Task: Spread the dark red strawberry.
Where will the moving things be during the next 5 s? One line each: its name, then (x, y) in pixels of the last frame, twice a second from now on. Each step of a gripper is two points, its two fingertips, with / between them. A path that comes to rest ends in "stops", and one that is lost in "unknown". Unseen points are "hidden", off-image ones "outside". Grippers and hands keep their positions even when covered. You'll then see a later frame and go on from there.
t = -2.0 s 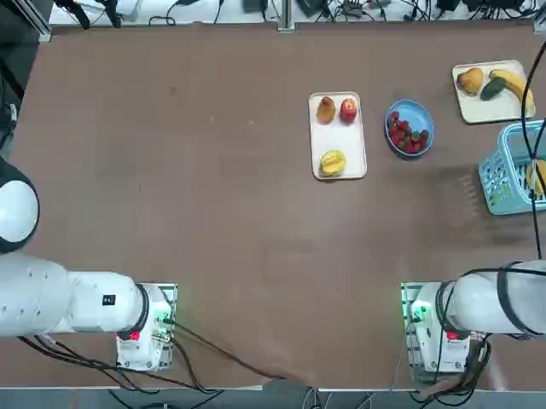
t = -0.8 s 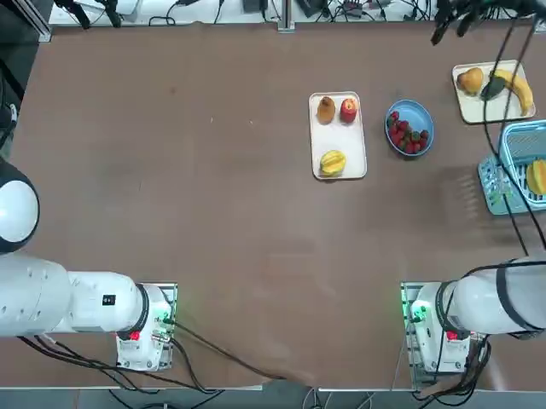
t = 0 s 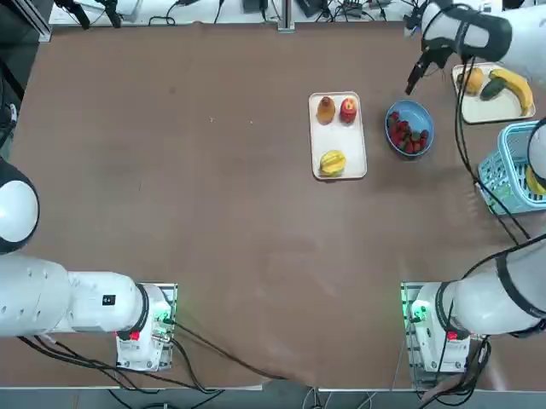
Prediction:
dark red strawberry: (404, 125) (404, 125) (404, 125) (404, 125) (404, 125) (404, 126) (404, 127) (404, 127) (404, 127) (407, 115) (417, 113)
right gripper: (407, 94)/(412, 89) (395, 111)/(399, 108) (392, 121)/(396, 119) (395, 124)/(399, 122) (398, 129)/(402, 127) (399, 131)/(403, 129) (400, 131)/(404, 129) (401, 131)/(404, 130) (402, 131)/(405, 130) (404, 118)/(408, 119) (415, 115)/(419, 118)

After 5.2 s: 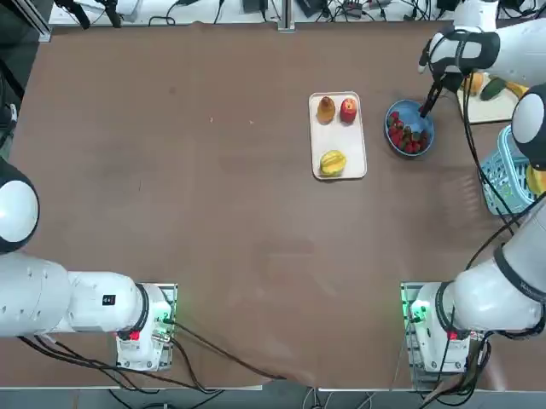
right gripper: (421, 114)/(424, 117) (418, 120)/(422, 123) (420, 116)/(423, 118) (420, 123)/(423, 125) (412, 139)/(420, 141) (414, 139)/(423, 142) (414, 141)/(424, 144) (414, 143)/(423, 147) (413, 142)/(422, 148) stops

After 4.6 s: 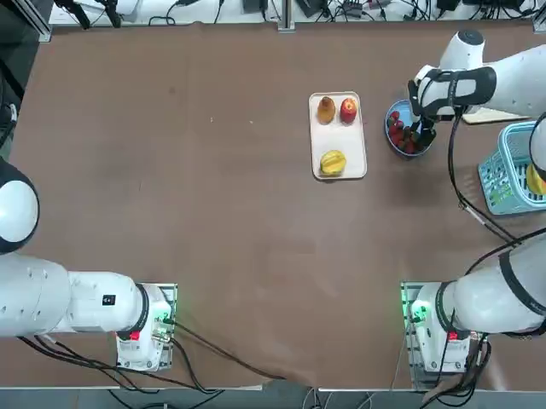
dark red strawberry: (415, 137) (415, 138) (415, 138) (418, 126) (416, 108) (410, 105) stops
right gripper: (412, 141)/(420, 149) (412, 140)/(419, 148) (412, 140)/(417, 147) (415, 126)/(420, 133) (414, 109)/(418, 115) (409, 104)/(412, 112) (409, 96)/(413, 109) (417, 88)/(420, 90) (428, 60)/(432, 62) (441, 43)/(461, 42) (450, 32)/(480, 30)

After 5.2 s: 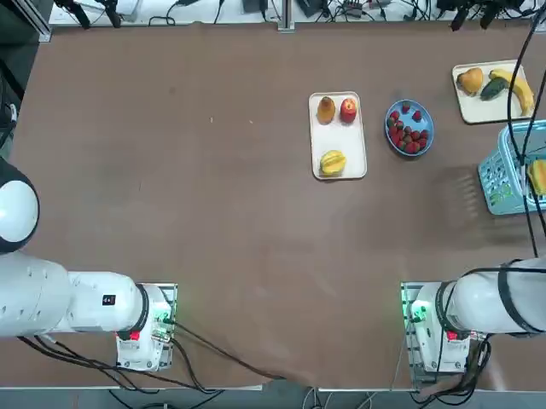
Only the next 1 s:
right gripper: (454, 30)/(485, 28) (462, 30)/(493, 28) (472, 29)/(504, 27)

